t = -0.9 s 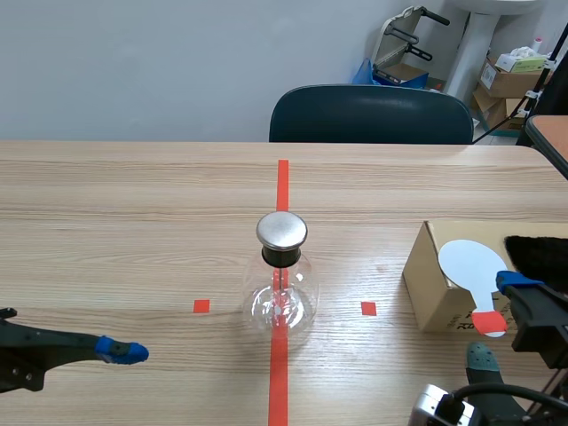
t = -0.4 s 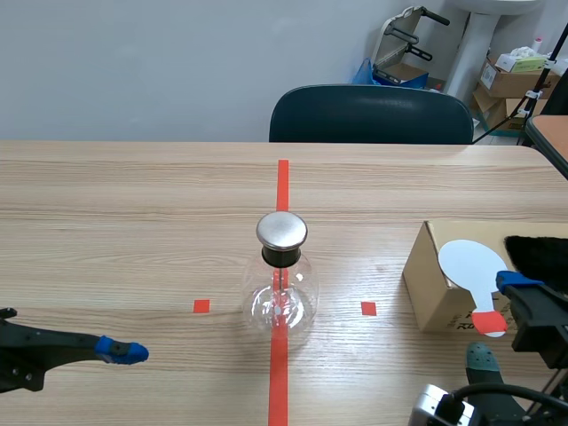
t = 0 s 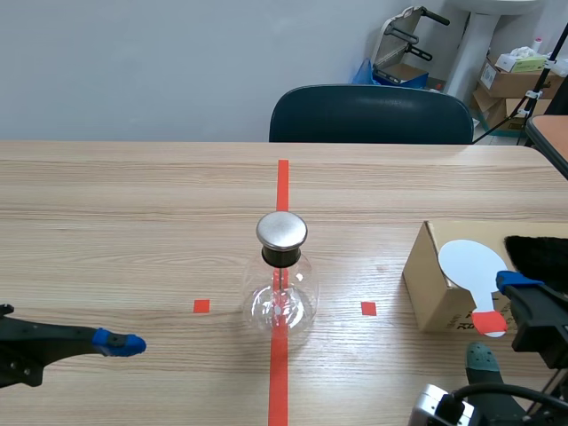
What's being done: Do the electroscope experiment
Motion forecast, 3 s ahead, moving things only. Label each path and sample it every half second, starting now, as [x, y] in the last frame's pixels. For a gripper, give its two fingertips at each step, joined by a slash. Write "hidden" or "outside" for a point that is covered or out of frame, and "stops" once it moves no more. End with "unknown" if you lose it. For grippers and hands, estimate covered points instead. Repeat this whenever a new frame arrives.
robot's left gripper: [141, 359]/outside [125, 287]/[144, 352] [53, 192]/[87, 225] outside/[1, 266] outside/[23, 271] outside/[29, 285] outside/[30, 289]
robot's right gripper: [474, 352]/[506, 289] [448, 414]/[515, 340] [396, 223]/[509, 161] [363, 152]/[466, 101] [366, 169]/[466, 119] stops

